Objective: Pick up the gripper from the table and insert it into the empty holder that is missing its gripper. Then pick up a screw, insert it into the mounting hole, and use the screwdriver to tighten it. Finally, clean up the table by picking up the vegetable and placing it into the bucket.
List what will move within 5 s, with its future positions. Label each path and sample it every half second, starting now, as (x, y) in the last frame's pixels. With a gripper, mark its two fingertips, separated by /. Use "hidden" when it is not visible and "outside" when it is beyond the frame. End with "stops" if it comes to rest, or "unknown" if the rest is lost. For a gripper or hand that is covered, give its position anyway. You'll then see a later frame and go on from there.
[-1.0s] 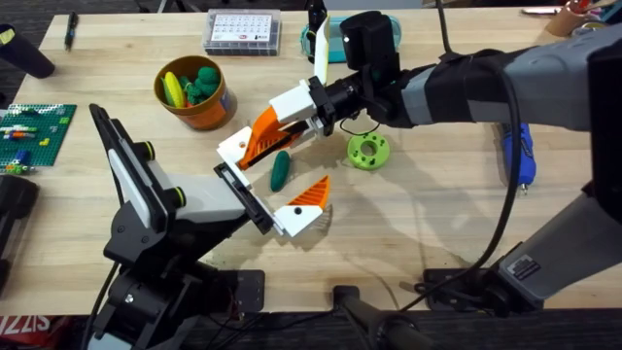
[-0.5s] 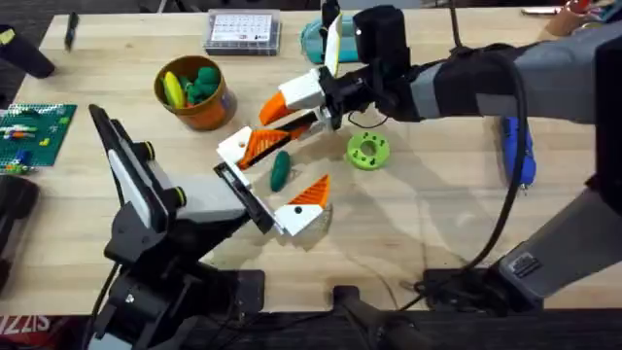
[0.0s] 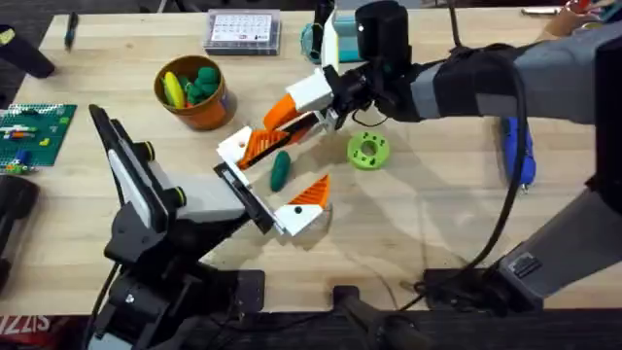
orange ribbed gripper finger: (260, 146) (260, 146) (260, 145) (259, 143) (258, 143) (257, 142) (260, 144) (265, 147) (271, 150) stops
robot's left gripper: (288, 137)/(326, 175) (288, 137)/(326, 175) (288, 136)/(326, 176) (287, 136)/(326, 174) (287, 136)/(326, 175) (286, 136)/(325, 174) (291, 139)/(328, 178) (291, 139)/(328, 179) (302, 148)/(335, 193) stops
robot's right gripper: (267, 124)/(270, 137) (265, 130)/(268, 143) (267, 138)/(267, 138) (265, 135)/(265, 135) (262, 135)/(262, 135) (260, 136)/(260, 136) (263, 138)/(263, 138) (263, 137)/(264, 140) (261, 133)/(268, 153) (266, 119)/(273, 144) (275, 123)/(283, 150)

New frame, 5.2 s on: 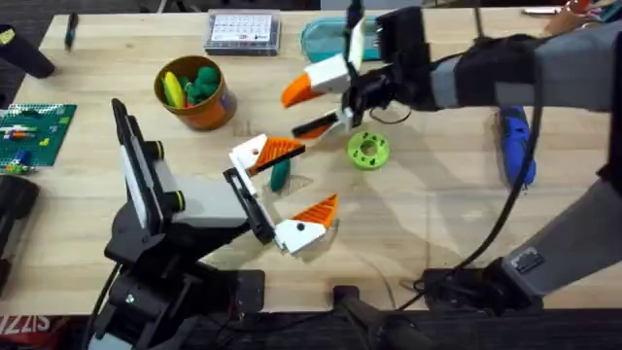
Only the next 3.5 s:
robot's right gripper: (285, 103)/(293, 131) (310, 113)/(318, 140) (286, 139)/(293, 152) (289, 143)/(291, 147) (287, 143)/(287, 144) (280, 137)/(281, 139) (276, 140)/(279, 145) (271, 132)/(283, 150)

